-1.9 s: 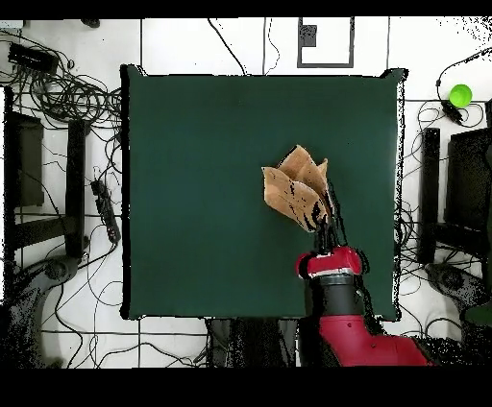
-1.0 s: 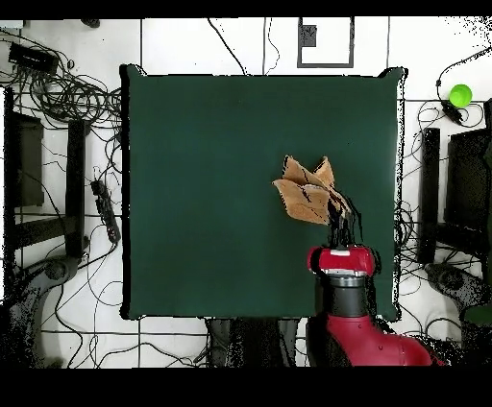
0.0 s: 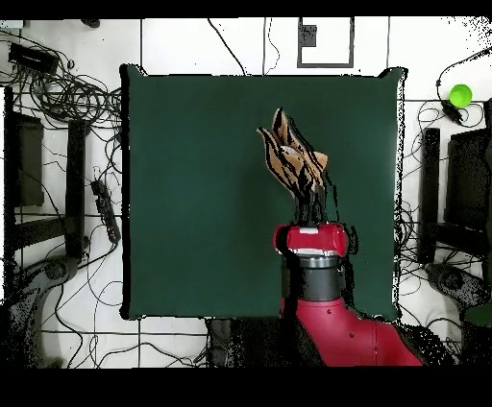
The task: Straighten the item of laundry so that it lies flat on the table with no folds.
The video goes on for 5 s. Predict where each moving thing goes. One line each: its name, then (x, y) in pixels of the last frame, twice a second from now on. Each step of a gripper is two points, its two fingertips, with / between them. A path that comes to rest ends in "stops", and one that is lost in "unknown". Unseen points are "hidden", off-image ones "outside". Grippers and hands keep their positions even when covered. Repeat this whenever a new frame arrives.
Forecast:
tan towel: (294, 155) (309, 154) (309, 151) (308, 154) (314, 143) (325, 128) (324, 121) (319, 115) (308, 111) (298, 111) (297, 113)
gripper: (313, 187)/(313, 187) (328, 168)/(328, 168) (330, 159)/(330, 159) (330, 150)/(330, 150) (334, 133)/(334, 133) (345, 113)/(345, 113) (356, 90)/(356, 90) (352, 84)/(352, 84) (339, 95)/(339, 95) (322, 109)/(322, 109) (303, 121)/(303, 121)

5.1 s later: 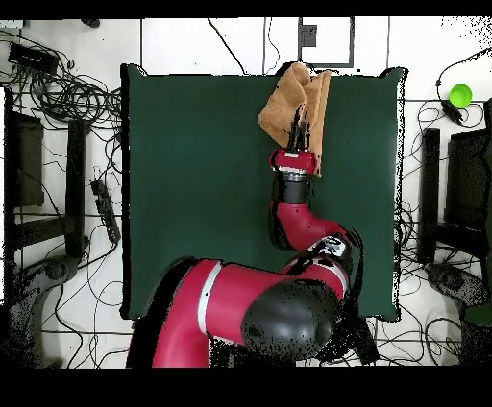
tan towel: (297, 114) (298, 114) (298, 115) (298, 122) (298, 130) (294, 145) (281, 165) (269, 181) (274, 182) (281, 194) (288, 206)
gripper: (299, 123)/(299, 123) (286, 136)/(286, 136) (278, 151)/(278, 151) (270, 167)/(270, 167) (261, 181)/(261, 181) (250, 197)/(250, 197) (232, 217)/(232, 217) (221, 233)/(221, 233) (254, 237)/(254, 237) (285, 255)/(285, 255) (298, 268)/(298, 268)

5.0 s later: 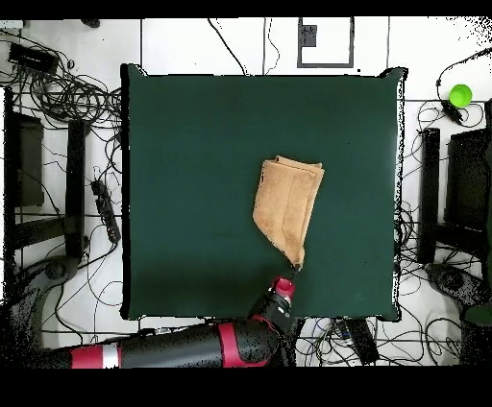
tan towel: (288, 206) (296, 217) stops
gripper: (298, 268)/(298, 268) (312, 283)/(312, 283) (310, 283)/(310, 283) (316, 282)/(316, 282) (308, 273)/(315, 268) (305, 271)/(312, 265) (308, 277)/(317, 270) (330, 258)/(341, 251) (355, 236)/(372, 228) (383, 203)/(404, 195) (400, 172)/(423, 163)

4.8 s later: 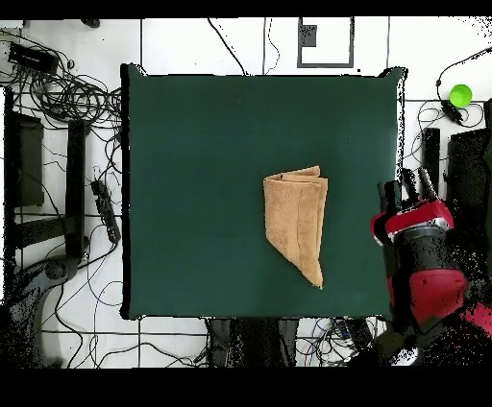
gripper: (396, 182)/(418, 173) (406, 158)/(429, 147) (408, 142)/(430, 130) (395, 140)/(415, 128) (393, 151)/(411, 140) (389, 154)/(407, 146) (376, 147)/(394, 139) (370, 127)/(390, 116) (363, 119)/(383, 107) (346, 115)/(366, 104) (321, 130)/(338, 118)

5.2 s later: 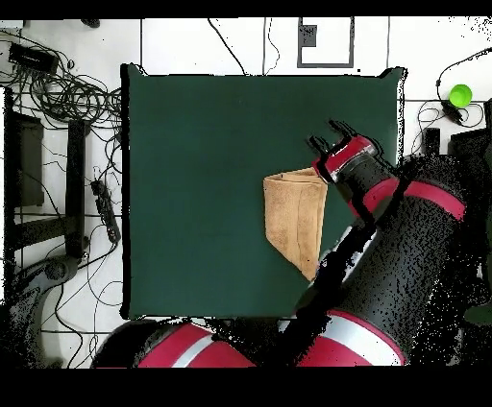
gripper: (316, 137)/(332, 124) (306, 172)/(317, 159) (312, 180)/(324, 168) (325, 177)/(338, 165) (325, 168)/(339, 157) (324, 155)/(339, 145) (324, 151)/(339, 141) (319, 157)/(333, 146) (315, 170)/(327, 160) (310, 179)/(321, 168) (312, 183)/(322, 172)

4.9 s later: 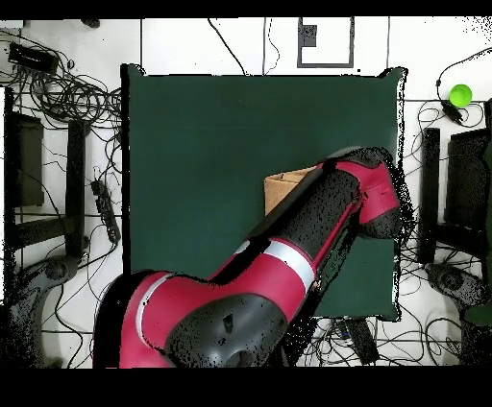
tan towel: (296, 219) (296, 219) (296, 219) (296, 219) (296, 219) (296, 219) (296, 217) (297, 213) (296, 207) stops
gripper: (311, 182)/(322, 170) (315, 189)/(325, 177) (314, 195)/(323, 183) (313, 196)/(322, 184) (313, 194)/(319, 187) (316, 190)/(316, 190) (312, 187)/(312, 187) (294, 180)/(294, 180) (271, 178)/(271, 178) (265, 191)/(265, 191) (268, 194)/(268, 194)

